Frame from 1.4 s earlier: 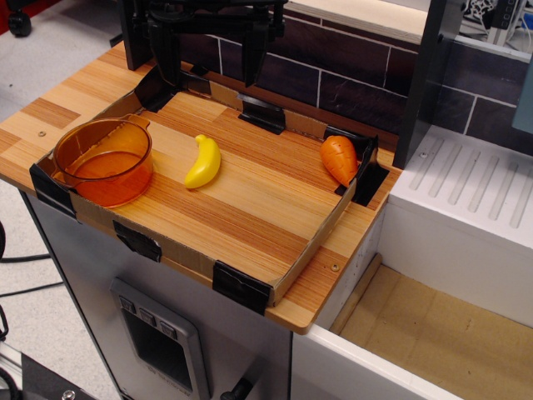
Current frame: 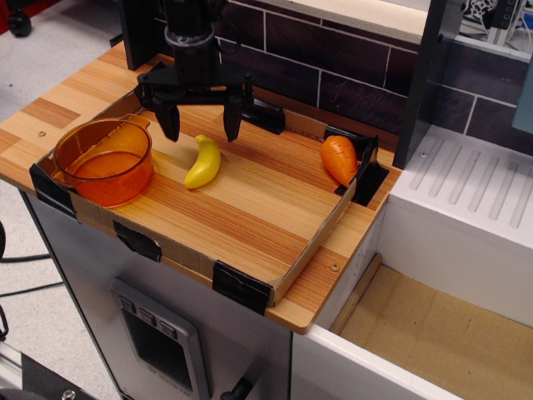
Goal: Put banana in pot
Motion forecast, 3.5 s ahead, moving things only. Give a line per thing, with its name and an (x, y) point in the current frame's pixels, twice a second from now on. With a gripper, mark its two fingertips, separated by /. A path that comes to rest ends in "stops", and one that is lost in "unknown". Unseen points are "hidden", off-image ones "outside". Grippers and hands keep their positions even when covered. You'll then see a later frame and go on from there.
yellow toy banana: (206, 163) (205, 164) (205, 165) (207, 136) (155, 128) (108, 132) (110, 149) (117, 165)
black robot gripper: (173, 141)/(232, 141) (181, 154)/(228, 155) (188, 167)/(225, 169) (193, 144)/(229, 147) (141, 136)/(178, 139) (96, 138)/(133, 142) (97, 118)/(147, 118) (104, 97)/(167, 94)

